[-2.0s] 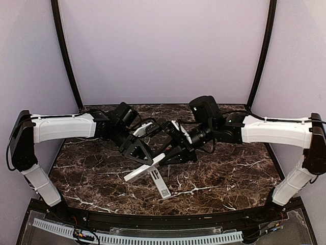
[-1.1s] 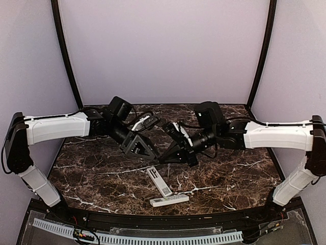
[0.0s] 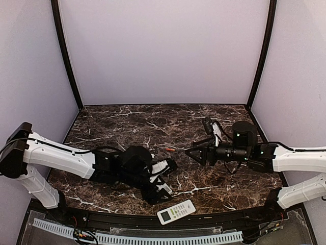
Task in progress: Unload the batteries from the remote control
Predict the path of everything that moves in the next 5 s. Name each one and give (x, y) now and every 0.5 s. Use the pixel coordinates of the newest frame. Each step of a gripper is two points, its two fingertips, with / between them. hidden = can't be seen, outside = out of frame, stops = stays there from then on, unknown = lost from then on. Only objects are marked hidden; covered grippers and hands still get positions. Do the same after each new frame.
wide white remote control: (176, 212) (176, 212) (176, 212) (176, 212) (176, 212) (172, 191) (165, 164) (160, 162) (159, 168) stops
robot's left gripper: (164, 183)/(171, 199) (166, 196)/(175, 214) (165, 203)/(175, 219) (168, 207)/(179, 222) (169, 209)/(176, 221) (162, 200)/(170, 212) (155, 161)/(162, 166) (156, 167)/(157, 170) (156, 170)/(155, 171) (155, 174)/(152, 172) (156, 175)/(154, 173)
robot's right gripper: (186, 152)/(193, 145) (191, 143)/(199, 136) (196, 137)/(206, 130) (203, 129)/(213, 125) (204, 129)/(215, 125) (205, 129)/(217, 127) (193, 141)/(199, 130) (175, 165)/(176, 144) (169, 169)/(168, 155) (166, 171)/(165, 167) (166, 169)/(163, 155)

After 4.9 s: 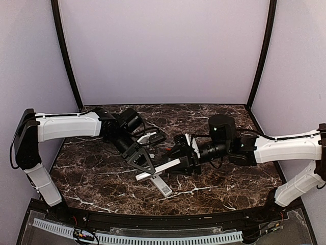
wide white remote control: (158, 169) (158, 169) (157, 169) (161, 164) (166, 145) (162, 131) (159, 129) (158, 129) (153, 129) (149, 127) (148, 128)
white battery cover: hidden hidden hidden (177, 158) (183, 143) (179, 131) (176, 129) (175, 129) (169, 130) (164, 128) (164, 128)
robot's left gripper: (156, 175)/(153, 173) (156, 175)/(154, 173) (155, 175)/(152, 171) (149, 153)/(147, 156) (143, 135)/(146, 142) (151, 132)/(150, 136) (152, 130)/(151, 132) (152, 131)/(152, 132) (143, 124)/(143, 124) (142, 128)/(142, 128) (142, 128)/(142, 128)
robot's right gripper: (166, 172)/(163, 158) (166, 173)/(163, 159) (164, 172)/(162, 166) (168, 164)/(167, 161) (172, 141)/(172, 140) (166, 128)/(166, 127) (164, 127)/(165, 126) (165, 127)/(166, 125) (167, 123)/(175, 121) (162, 127)/(170, 126) (160, 125)/(166, 125)

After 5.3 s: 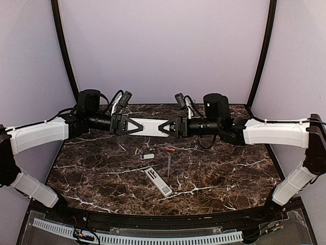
wide white remote control: (148, 128) (147, 127) (148, 127) (148, 127) (148, 127) (147, 127) (147, 127) (147, 127) (146, 126) (139, 118) (126, 114)
white battery cover: (164, 128) (163, 128) (163, 128) (163, 128) (163, 128) (162, 128) (161, 128) (161, 128) (161, 127) (169, 126) (180, 136)
robot's left gripper: (142, 128)/(142, 128) (141, 128)/(141, 128) (141, 128)/(141, 128) (141, 127)/(141, 128) (141, 129)/(141, 129) (140, 128)/(141, 128) (140, 128)/(141, 128) (140, 128)/(141, 128) (140, 127)/(140, 127) (137, 122)/(137, 122) (117, 113)/(118, 113)
robot's right gripper: (159, 128)/(165, 128) (159, 129)/(161, 129) (159, 128)/(162, 128) (163, 127)/(166, 127) (165, 127)/(167, 127) (165, 126)/(167, 126) (163, 128)/(164, 128) (162, 128)/(163, 128) (162, 126)/(162, 126) (169, 126)/(169, 126) (182, 136)/(182, 136)

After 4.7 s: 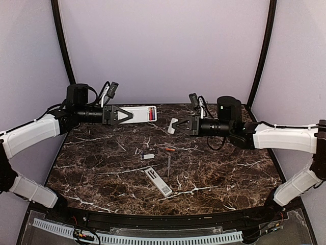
wide white remote control: (137, 114) (120, 114) (121, 115) (121, 116) (122, 116) (122, 116) (120, 124) (115, 140) (115, 143) (115, 141) (115, 140)
white battery cover: (173, 126) (183, 141) (183, 147) (182, 153) (182, 157) stops
robot's left gripper: (131, 116)/(132, 116) (114, 116)/(116, 116) (115, 116)/(116, 116) (116, 118)/(118, 118) (116, 118)/(118, 118) (116, 118)/(117, 118) (114, 126)/(115, 126) (109, 143)/(110, 142) stops
robot's right gripper: (173, 126)/(173, 126) (183, 142)/(183, 142) (183, 151)/(184, 151) (183, 156)/(183, 156) (180, 156)/(186, 155) (181, 154)/(189, 153) (183, 139)/(194, 137) (168, 157)/(178, 155) (163, 159)/(173, 157) (163, 160)/(172, 158) (166, 161)/(174, 159)

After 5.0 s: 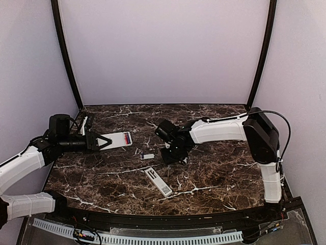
wide white remote control: (115, 140) (115, 140) (117, 143) (125, 162) (126, 181) (136, 184) (149, 177) stops
clear-handled screwdriver: (169, 166) (169, 166) (173, 165) (182, 153) (185, 151) (185, 150) (185, 150) (184, 143) (182, 136) (177, 127) (171, 125)
slim white remote with QR label: (158, 182) (158, 182) (158, 182) (158, 182) (158, 182) (159, 181) (170, 176) stops
robot's left gripper: (109, 142)/(111, 141) (109, 143)/(111, 142) (110, 144)/(111, 143) (120, 164)/(122, 163) (121, 182)/(123, 180) (131, 184)/(132, 182) (144, 176)/(145, 175) (141, 177)/(146, 175) (127, 159)/(140, 158) (151, 133)/(159, 132) (173, 139)/(176, 138)
robot's right gripper: (166, 161)/(174, 159) (165, 161)/(170, 160) (168, 160)/(170, 160) (176, 140)/(178, 139) (179, 137)/(181, 137) (180, 136)/(181, 136) (180, 136)/(181, 136) (177, 135)/(179, 135) (179, 127)/(180, 127) (173, 117)/(174, 117) (167, 113)/(168, 112)

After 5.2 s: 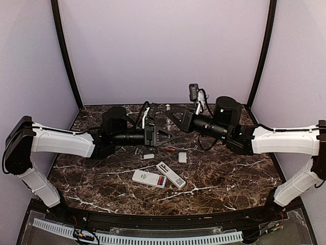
clear-handled screwdriver: (169, 124) (170, 124) (169, 128) (168, 139) (168, 152) (168, 153) (172, 149) (181, 142) (186, 139) stops
robot's left gripper: (174, 138)/(176, 136) (173, 134)/(174, 133) (173, 135)/(173, 135) (167, 156)/(167, 156) (163, 167)/(163, 167) (163, 168)/(164, 168) (163, 165)/(165, 168) (152, 161)/(161, 162) (152, 164)/(163, 166) (154, 168)/(164, 171) (159, 172)/(168, 176)
robot's right gripper: (167, 113)/(168, 113) (168, 112)/(169, 112) (167, 113)/(172, 113) (182, 119)/(190, 116) (176, 142)/(177, 139) (171, 145)/(171, 143) (170, 141)/(171, 141) (188, 127)/(189, 127) (193, 127)/(194, 127) stops

